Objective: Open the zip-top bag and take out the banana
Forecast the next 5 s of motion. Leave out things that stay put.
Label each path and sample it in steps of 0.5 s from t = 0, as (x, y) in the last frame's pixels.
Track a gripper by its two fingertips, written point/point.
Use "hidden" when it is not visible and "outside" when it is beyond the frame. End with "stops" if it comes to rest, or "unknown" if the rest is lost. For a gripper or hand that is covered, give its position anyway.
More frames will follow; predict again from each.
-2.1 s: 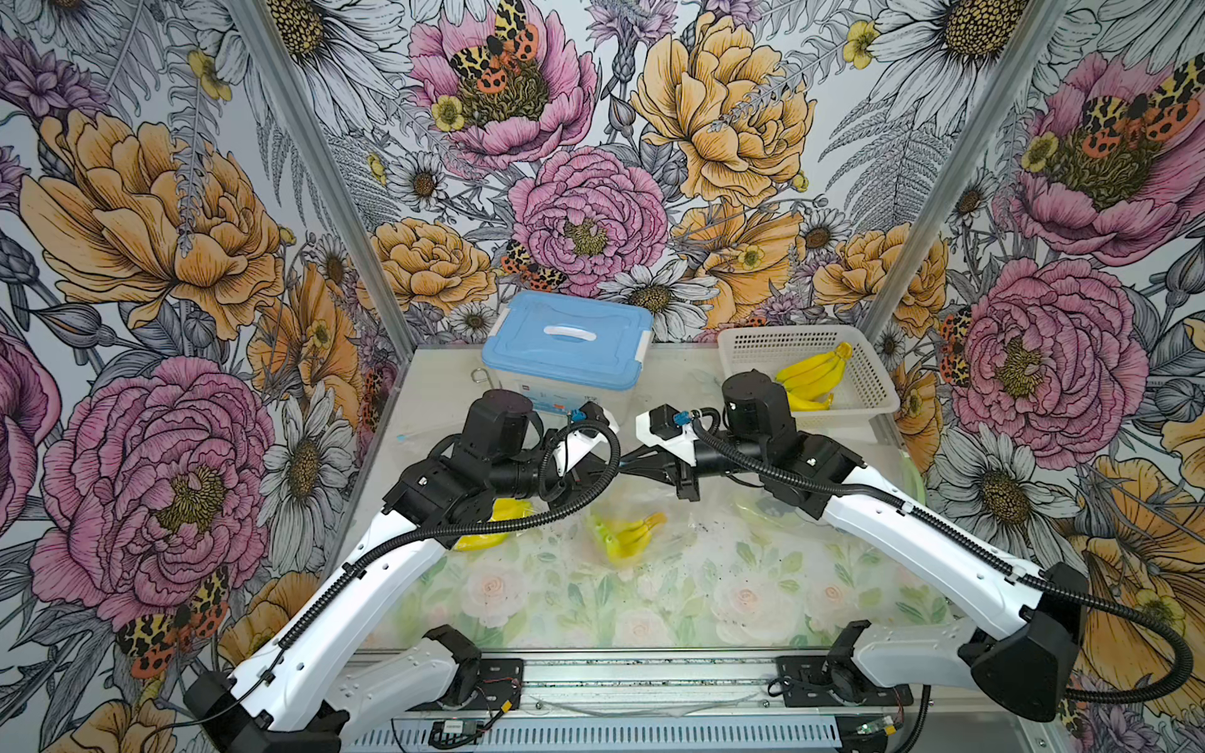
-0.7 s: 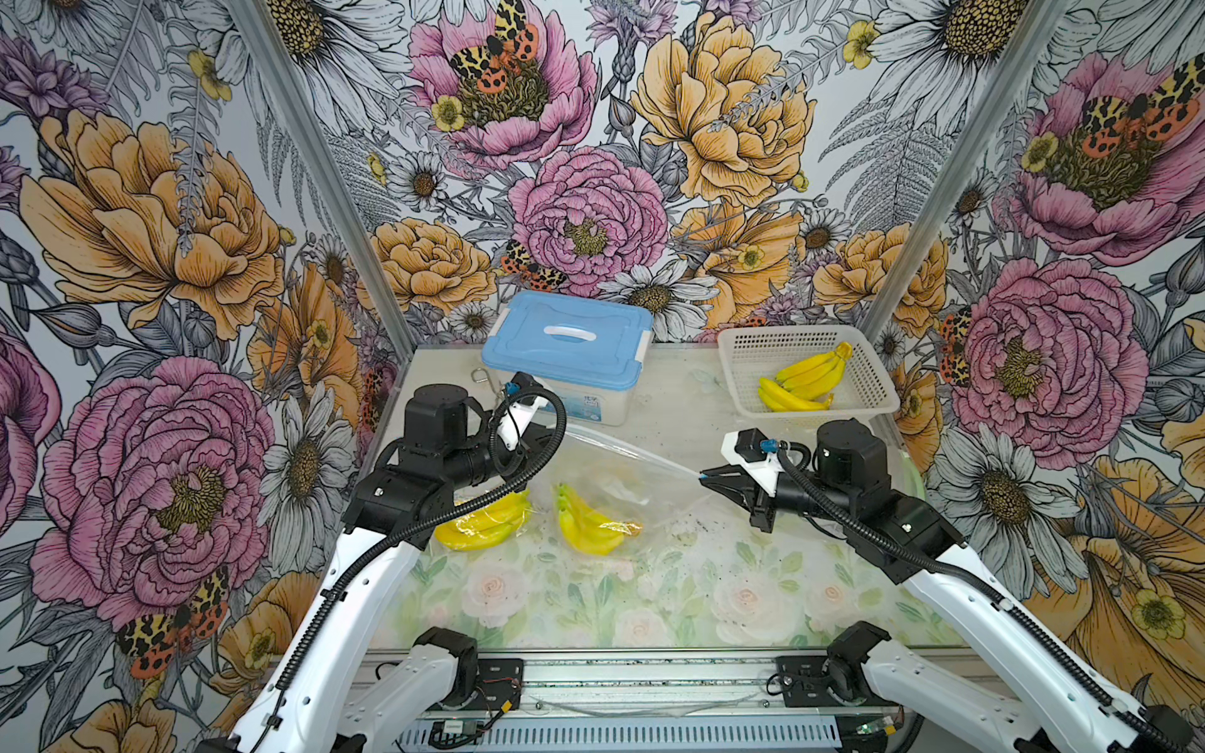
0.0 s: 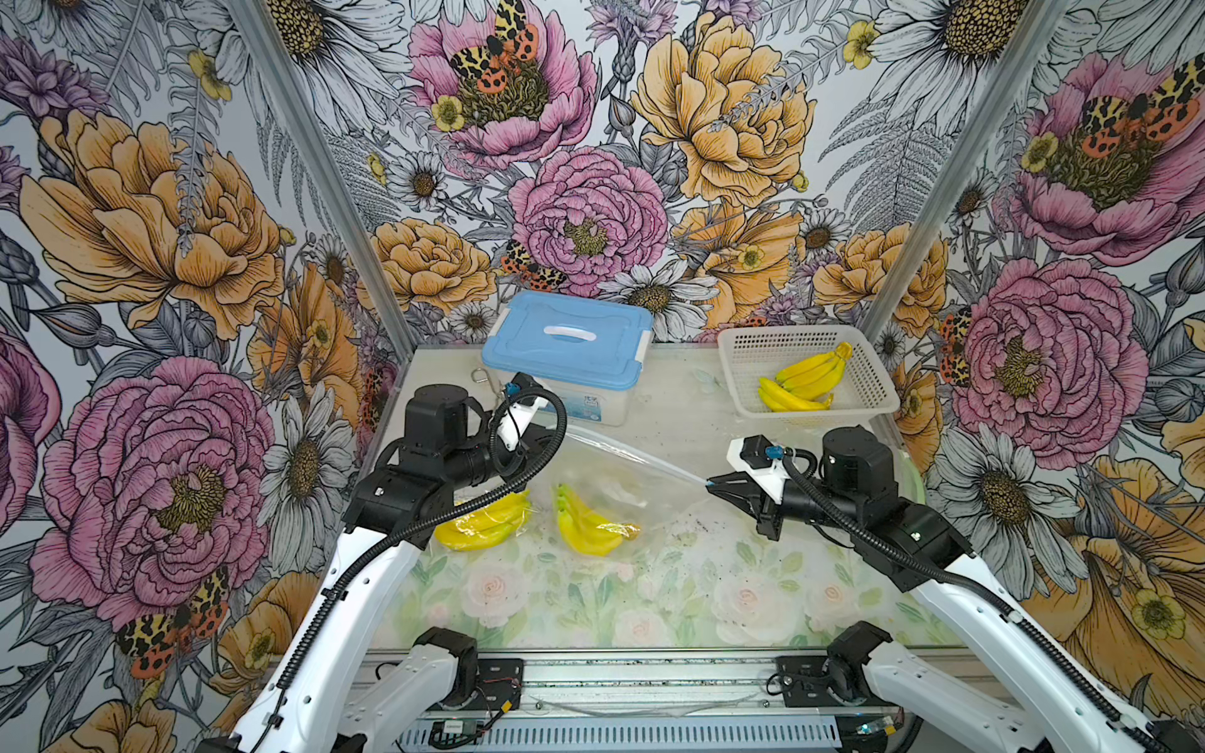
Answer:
small yellow banana bunch: (591, 523) (604, 521) (623, 507) (625, 524) (624, 524) (623, 522) (628, 522) (636, 524) (643, 526) stops
robot's left gripper: (556, 433)/(556, 434) (595, 436)/(595, 437) (588, 402)/(595, 411) (561, 397)/(578, 408) (537, 441)/(566, 425) (569, 467)/(597, 440) (614, 446)/(619, 441) (625, 434)/(629, 432) (625, 436)/(641, 424) (640, 421)/(650, 410) (642, 415)/(649, 408)
robot's right gripper: (709, 486)/(711, 482) (717, 500)/(718, 496) (720, 516)/(721, 512) (696, 538)/(696, 533) (686, 530)/(686, 526) (679, 531)/(679, 527) (660, 533)/(661, 529) (650, 543)/(655, 518) (647, 485)/(671, 454) (630, 477)/(656, 450) (636, 468)/(651, 453)

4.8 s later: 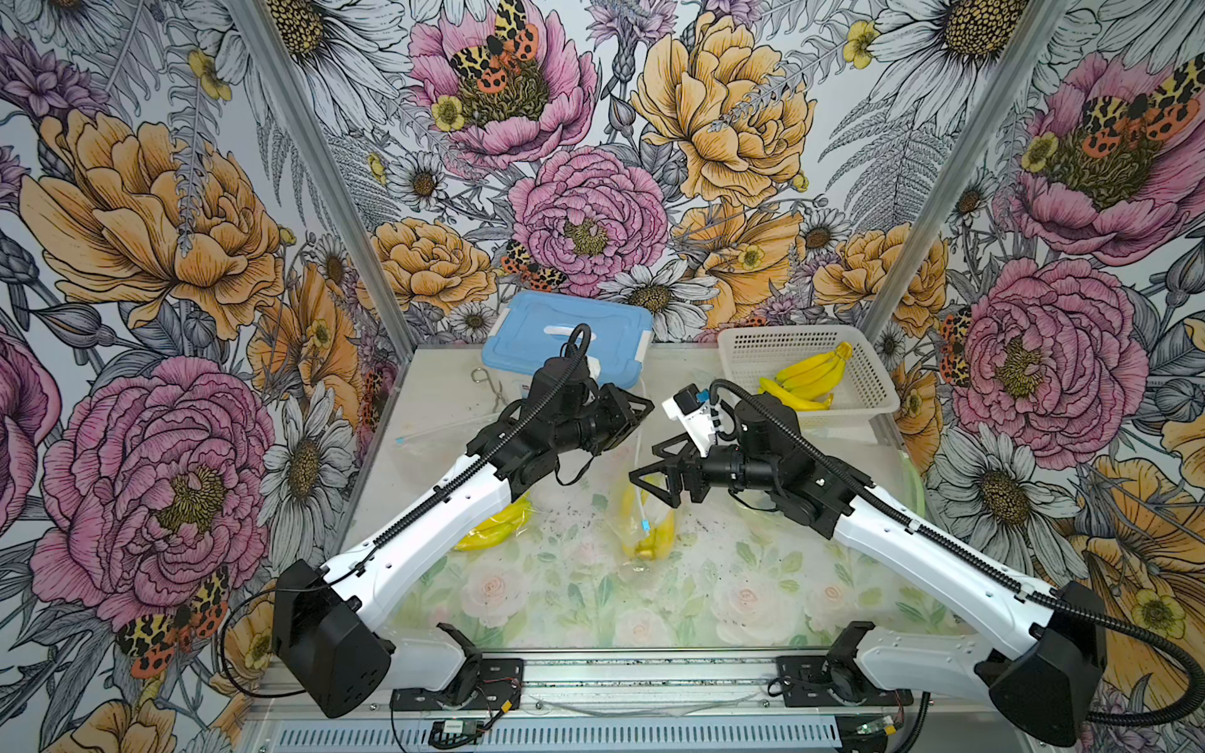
robot's left gripper: (645, 413)/(652, 405) (633, 418)/(640, 410) (630, 423)/(637, 415) (635, 426)/(635, 425) (638, 427)/(639, 426) (636, 425)/(636, 424) (631, 434)/(632, 433) stops
robot's right gripper: (631, 476)/(653, 452) (643, 467)/(648, 463) (646, 468)/(647, 468) (639, 471)/(640, 471) (652, 471)/(653, 470) (646, 484)/(670, 452) (648, 502)/(663, 456) (640, 480)/(654, 432) (642, 466)/(657, 418) (637, 485)/(645, 444) (639, 482)/(643, 464)

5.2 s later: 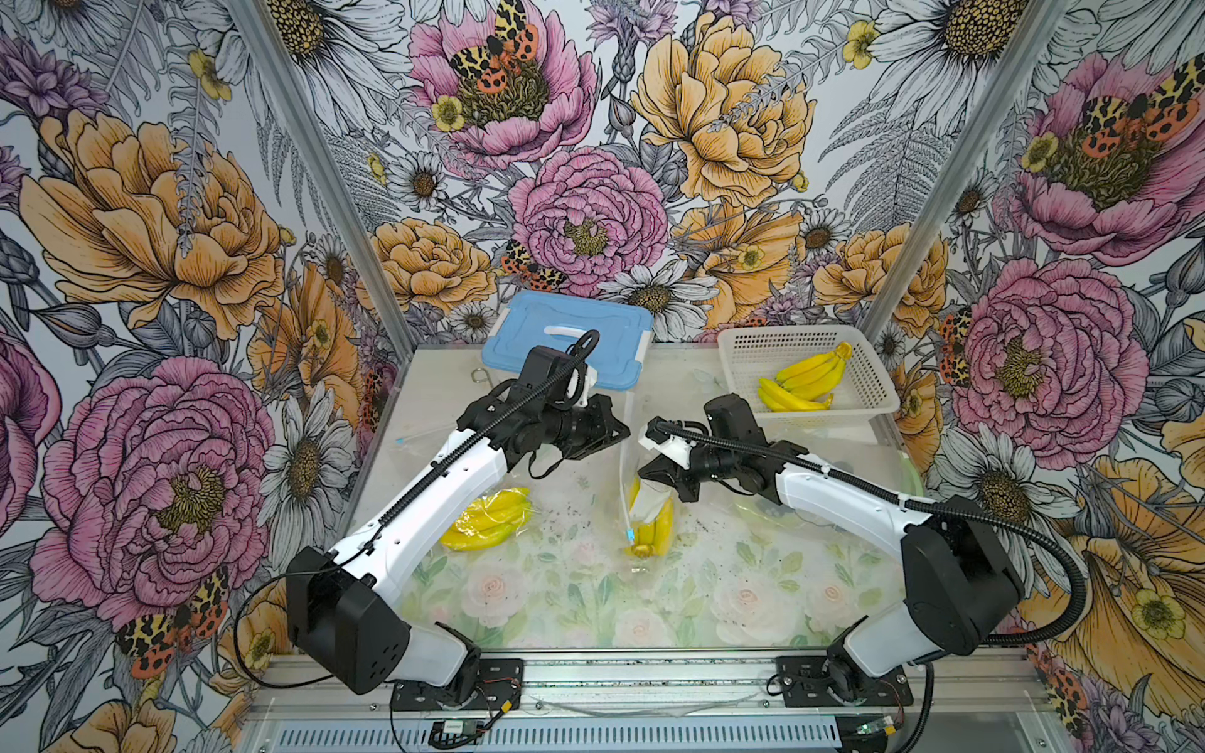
small yellow banana bunch: (651, 520) (651, 520) (651, 520) (651, 520) (651, 520) (647, 524) (643, 524) (637, 520) (632, 516) (626, 512) (624, 510)
robot's left gripper: (628, 433)/(628, 432) (613, 438)/(639, 424) (618, 436)/(643, 424) (558, 461)/(602, 470) (586, 458)/(611, 500) (622, 450)/(637, 497) (639, 466)/(644, 483) (634, 464)/(635, 465) (632, 464)/(632, 465) (616, 456)/(616, 456) (597, 453)/(597, 454)
robot's right gripper: (640, 474)/(641, 473) (645, 476)/(654, 454) (661, 463)/(674, 440) (662, 481)/(678, 453) (651, 495)/(659, 452) (639, 496)/(643, 455) (637, 485)/(642, 453) (635, 488)/(640, 448) (628, 469)/(629, 460) (634, 462)/(634, 461) (651, 461)/(651, 460)

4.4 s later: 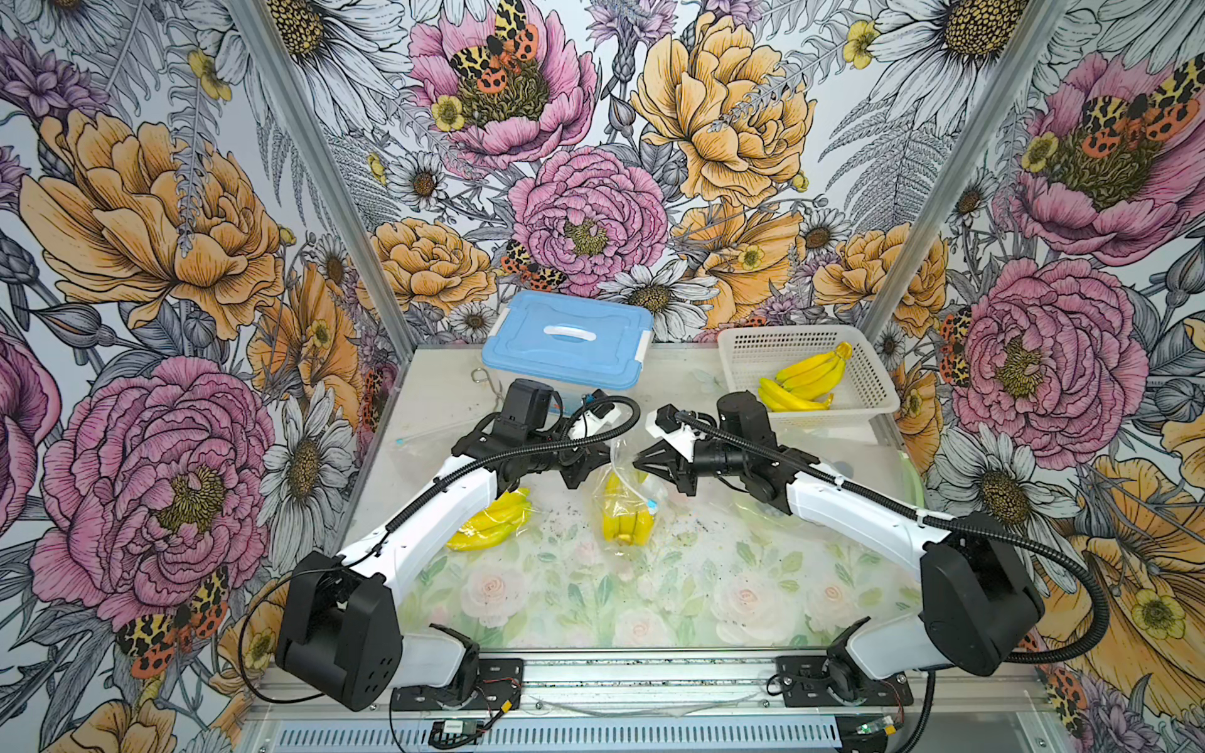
clear zip-top bag with blue slider: (627, 495) (628, 492) (628, 489) (629, 486) (629, 482) (629, 479) (642, 465) (650, 458) (645, 464) stops
small yellow banana bunch: (627, 512) (624, 511) (621, 509) (619, 508) (619, 508) (618, 508) (633, 484) (641, 474) (634, 491) stops
robot's left gripper: (616, 456)/(617, 456) (601, 454)/(602, 454) (591, 454)/(591, 455) (605, 462)/(606, 463) (608, 463)/(609, 464) (609, 463)/(609, 464) (579, 416)/(615, 434) (609, 420)/(649, 412) (609, 433)/(620, 430) (613, 428)/(614, 427) (624, 421)/(625, 421)
robot's right gripper: (634, 464)/(635, 459) (645, 461)/(645, 460) (659, 462)/(660, 459) (660, 403)/(686, 381) (633, 427)/(664, 412) (660, 433)/(660, 433) (660, 408)/(661, 408) (656, 402)/(656, 402) (669, 411)/(670, 411) (694, 408)/(698, 407) (659, 397)/(663, 396)

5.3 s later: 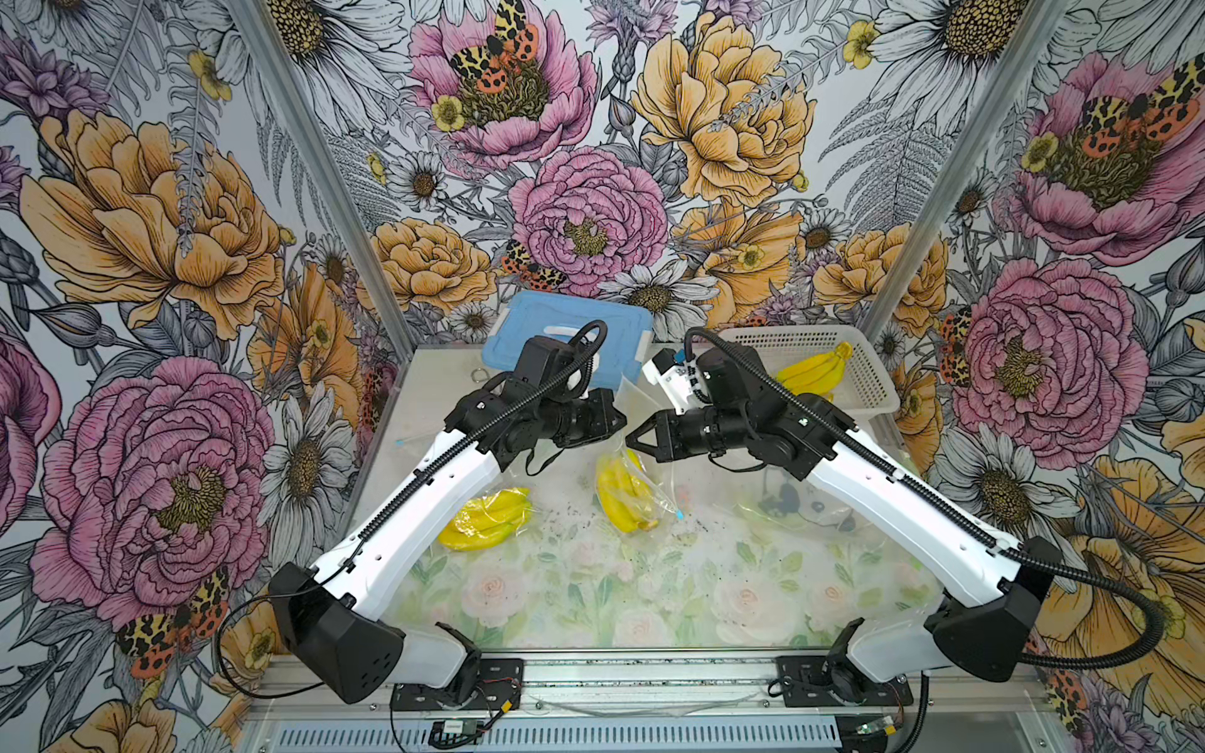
clear zip-top bag with blue slider: (638, 467) (641, 483) (644, 497) (646, 507) (647, 518) (648, 522) (648, 525) (643, 522) (635, 515) (648, 505) (657, 506)
small yellow banana bunch: (625, 493) (625, 498) (625, 503) (622, 507) (620, 511) (617, 511) (614, 510) (612, 507) (595, 502) (606, 499) (613, 505)
robot's left gripper: (625, 422)/(626, 422) (649, 458)/(650, 458) (649, 449)/(649, 449) (643, 469)/(651, 466) (584, 501)/(602, 490) (594, 570)/(610, 560) (619, 569)/(628, 563) (623, 566)/(628, 563) (624, 567)/(628, 564) (571, 537)/(588, 519) (540, 528)/(568, 498)
robot's right gripper: (628, 440)/(629, 440) (648, 481)/(648, 481) (656, 506)/(657, 506) (664, 551)/(665, 551) (653, 548)/(663, 548) (644, 548)/(659, 547) (634, 558)/(650, 557) (628, 564)/(651, 564) (629, 556)/(639, 556) (657, 536)/(663, 537) (666, 545)/(677, 547)

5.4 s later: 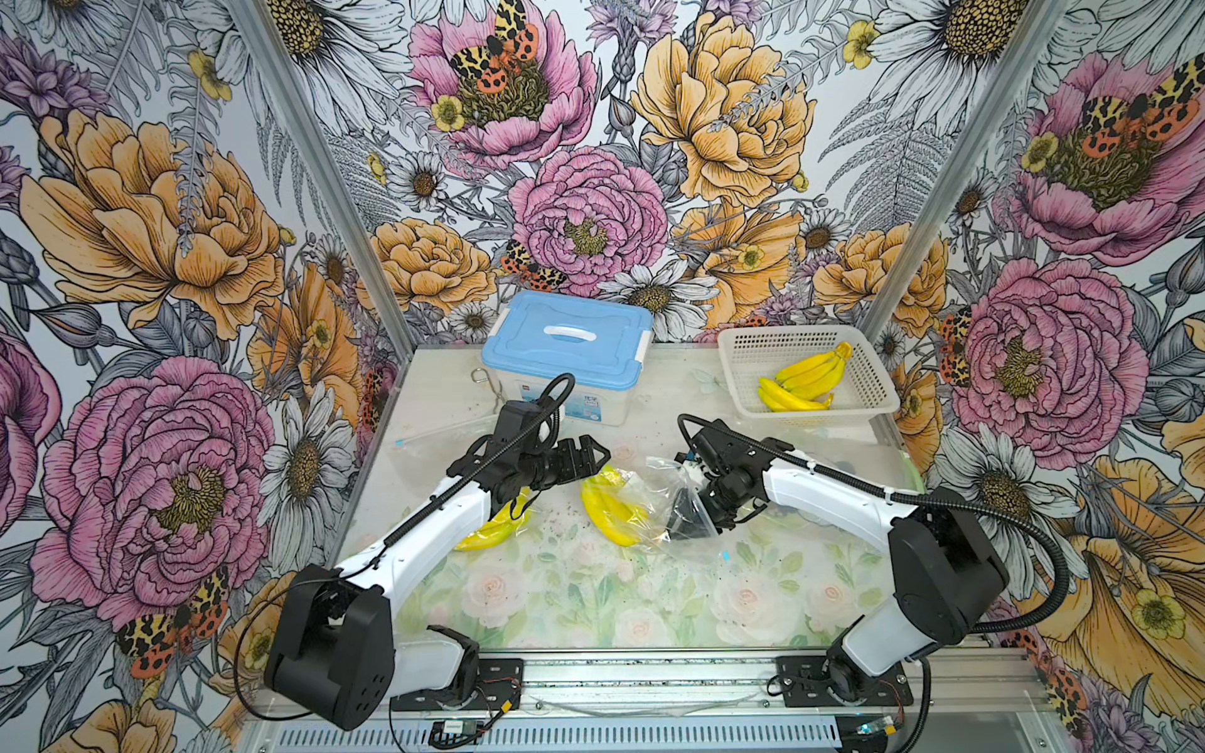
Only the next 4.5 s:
clear zip-top bag with blue slider: (655, 505) (657, 503) (655, 491) (644, 476) (638, 482) (631, 489) (625, 492) (629, 487) (637, 475) (645, 467)
small yellow banana bunch: (610, 508) (616, 514) (614, 505) (601, 493) (594, 499) (584, 505) (576, 508) (581, 504) (592, 497) (603, 489)
robot's left gripper: (574, 468)/(609, 456) (590, 492)/(614, 488) (588, 488)/(599, 485) (571, 479)/(583, 476) (565, 481)/(577, 478) (552, 489)/(565, 487) (548, 490)/(560, 488) (542, 483)/(553, 480) (556, 462)/(566, 461) (544, 452)/(555, 454)
robot's right gripper: (667, 536)/(678, 537) (662, 532)/(677, 533) (660, 515)/(676, 517) (659, 479)/(676, 480) (646, 481)/(653, 482) (665, 489)/(688, 491) (659, 493)/(685, 487) (691, 471)/(691, 470) (712, 443)/(713, 442) (714, 443)/(742, 433)

